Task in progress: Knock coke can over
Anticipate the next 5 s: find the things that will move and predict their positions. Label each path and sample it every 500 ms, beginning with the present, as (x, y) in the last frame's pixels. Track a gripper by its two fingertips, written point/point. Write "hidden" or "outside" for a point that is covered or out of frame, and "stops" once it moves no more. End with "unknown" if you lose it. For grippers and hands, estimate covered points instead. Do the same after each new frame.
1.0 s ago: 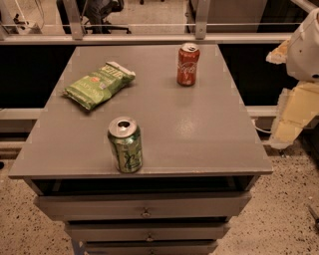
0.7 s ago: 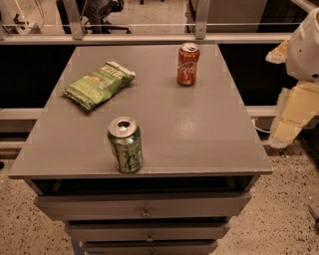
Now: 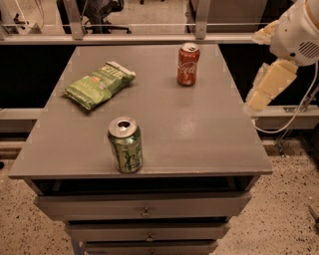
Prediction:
red coke can: (188, 65) (188, 65) (188, 65) (188, 65) (188, 65) (188, 65) (184, 65) (178, 66) (172, 67) (156, 80) (150, 85)
robot gripper: (254, 38)/(248, 111) (237, 33)/(223, 93) (220, 35)/(203, 86) (207, 39)/(189, 83) (201, 43)/(183, 83) (195, 47)/(177, 84) (188, 51)/(171, 87) (183, 51)/(167, 86) (178, 44)/(162, 81) (172, 40)/(161, 79) (181, 37)/(171, 78)

